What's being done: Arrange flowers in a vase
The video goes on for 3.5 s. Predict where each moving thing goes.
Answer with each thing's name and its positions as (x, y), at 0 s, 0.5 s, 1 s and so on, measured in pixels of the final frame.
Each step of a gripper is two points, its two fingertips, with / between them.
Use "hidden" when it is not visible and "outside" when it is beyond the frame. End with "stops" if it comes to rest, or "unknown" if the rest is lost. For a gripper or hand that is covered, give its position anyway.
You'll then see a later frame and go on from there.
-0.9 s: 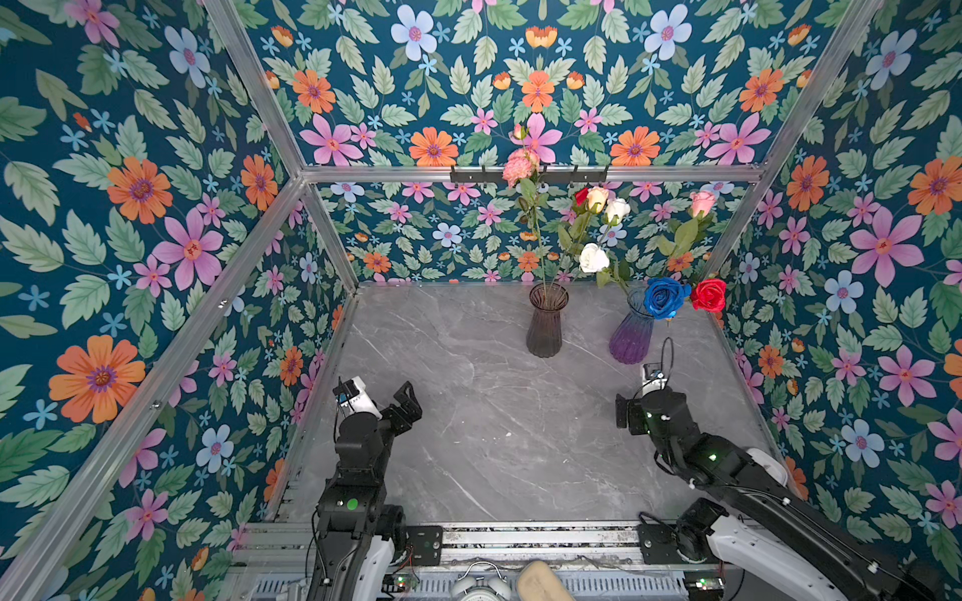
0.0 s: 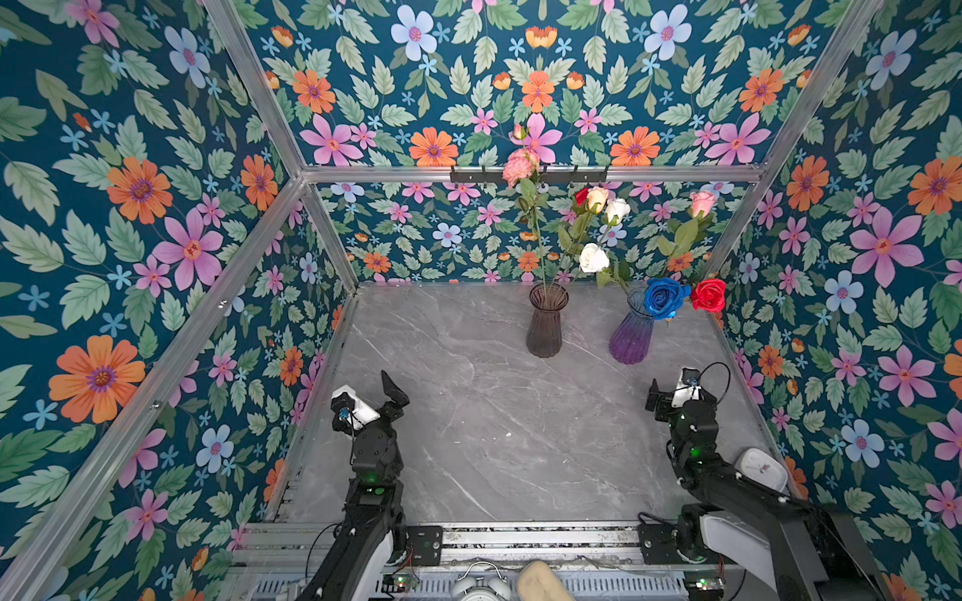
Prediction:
robot's left gripper: (345, 395)/(382, 374) (350, 389)/(388, 371) (360, 382)/(398, 368) (368, 365)/(405, 356) (376, 361)/(412, 356) stops
robot's right gripper: (656, 382)/(697, 388) (645, 365)/(684, 370) (646, 365)/(684, 370) (646, 364)/(684, 370) (647, 358)/(684, 363) (637, 372)/(672, 373) stops

